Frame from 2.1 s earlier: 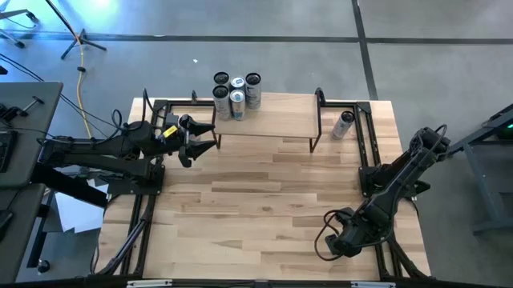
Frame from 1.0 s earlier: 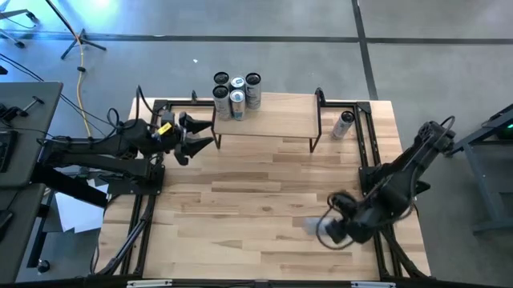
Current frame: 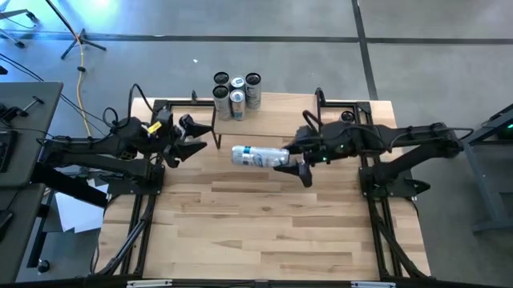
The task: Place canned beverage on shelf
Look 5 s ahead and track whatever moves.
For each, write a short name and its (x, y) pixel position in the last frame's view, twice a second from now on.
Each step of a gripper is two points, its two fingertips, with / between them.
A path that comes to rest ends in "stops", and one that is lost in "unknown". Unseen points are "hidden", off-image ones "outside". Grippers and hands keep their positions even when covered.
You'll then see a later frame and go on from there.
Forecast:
silver and blue beverage can: (261, 157) (261, 151) (262, 150) (269, 134) (271, 121) (271, 121) (272, 119) (272, 120) stops
robot's left gripper: (212, 129)/(207, 142) (213, 129)/(209, 145) (213, 129)/(209, 145) (215, 129)/(212, 144) (229, 134)/(229, 148) (251, 133)/(253, 136) (261, 127)/(261, 127) stops
robot's right gripper: (275, 167)/(276, 154) (277, 161)/(278, 148) (277, 160)/(278, 148) (284, 138)/(291, 128) (276, 128)/(284, 118) (276, 128)/(285, 119) (277, 124)/(286, 116) (276, 127)/(285, 118) (276, 127)/(285, 120) (276, 132)/(286, 124) (278, 128)/(288, 119)

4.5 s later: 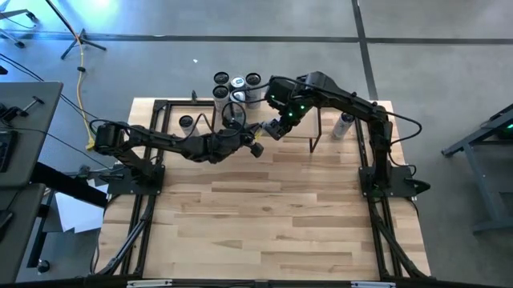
silver and blue beverage can: (270, 125) (271, 124) (271, 123) (271, 123) (271, 123) (271, 123) (277, 128) (275, 151) (276, 189) (274, 199) (275, 200)
robot's left gripper: (259, 125)/(259, 125) (260, 126)/(260, 126) (259, 123)/(259, 123) (263, 125)/(263, 125) (263, 125)/(263, 125) (263, 124)/(263, 124) (264, 126)/(264, 126) (265, 125)/(265, 125) (267, 130)/(267, 130) (247, 156)/(247, 156) (233, 174)/(233, 174)
robot's right gripper: (276, 132)/(286, 124) (278, 128)/(288, 119) (277, 129)/(287, 121) (277, 129)/(287, 120) (277, 127)/(286, 118) (277, 127)/(286, 118) (275, 127)/(286, 117) (278, 122)/(289, 110) (290, 122)/(301, 108) (291, 155)/(301, 141) (271, 202)/(284, 197)

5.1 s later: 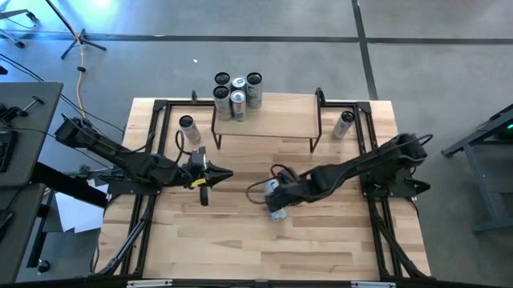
silver and blue beverage can: (275, 200) (276, 200) (279, 199) (292, 207) (292, 205) (269, 171) (278, 150) (274, 127) (263, 115) (258, 109) (257, 109)
robot's left gripper: (233, 173)/(233, 173) (233, 176)/(233, 176) (233, 177)/(233, 177) (231, 172)/(231, 172) (231, 160)/(231, 160) (231, 154)/(231, 154) (231, 153)/(231, 153) (231, 150)/(231, 150) stops
robot's right gripper: (271, 201)/(284, 196) (271, 197)/(286, 193) (270, 196)/(284, 193) (285, 202)/(295, 196) (285, 212)/(290, 205) (261, 177)/(266, 164) (274, 154)/(280, 143) (266, 131)/(274, 121) (256, 111)/(265, 103) (251, 112)/(260, 103) (251, 111)/(260, 103)

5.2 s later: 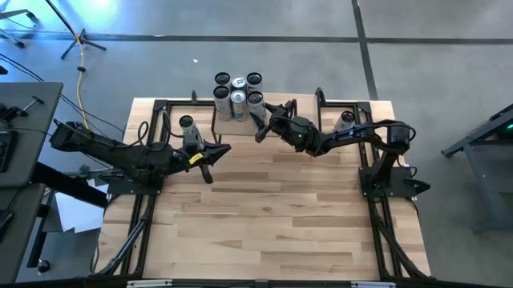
robot's right gripper: (251, 112)/(260, 103) (251, 112)/(260, 103) (250, 114)/(262, 102) (253, 115)/(264, 102) (260, 118)/(270, 103) (273, 126)/(279, 110) (277, 130)/(282, 116) (277, 124)/(282, 110) (274, 107)/(277, 94) (264, 112)/(263, 101) (263, 116)/(261, 104)

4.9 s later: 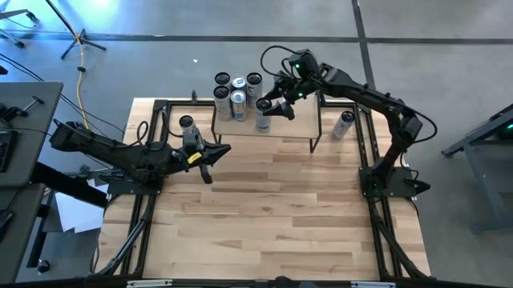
robot's left gripper: (230, 147)/(230, 147) (230, 143)/(230, 143) (228, 142)/(228, 142) (214, 137)/(214, 137) stops
robot's right gripper: (263, 114)/(262, 102) (259, 118)/(258, 106) (260, 110)/(262, 101) (254, 99)/(265, 92) (252, 99)/(265, 95) (251, 99)/(265, 95) (250, 100)/(265, 96) (249, 101)/(263, 95) (251, 99)/(267, 92) (252, 101)/(269, 92) (268, 121)/(284, 106)

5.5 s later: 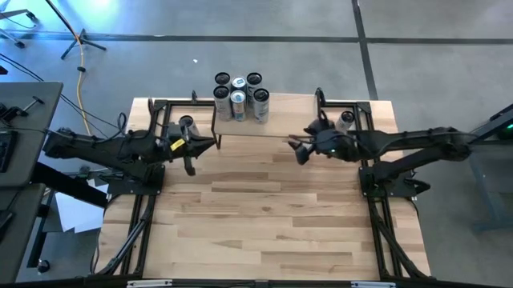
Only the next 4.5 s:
robot's left gripper: (216, 140)/(216, 140) (211, 128)/(211, 128) (196, 127)/(196, 127) (194, 123)/(194, 123) stops
robot's right gripper: (288, 143)/(302, 131) (283, 127)/(296, 116) (276, 109)/(276, 109) (274, 102)/(274, 102) (269, 106)/(269, 106) (268, 109)/(268, 109) (265, 108)/(265, 108) (263, 110)/(263, 110) (263, 109)/(263, 109) (259, 119)/(259, 119)

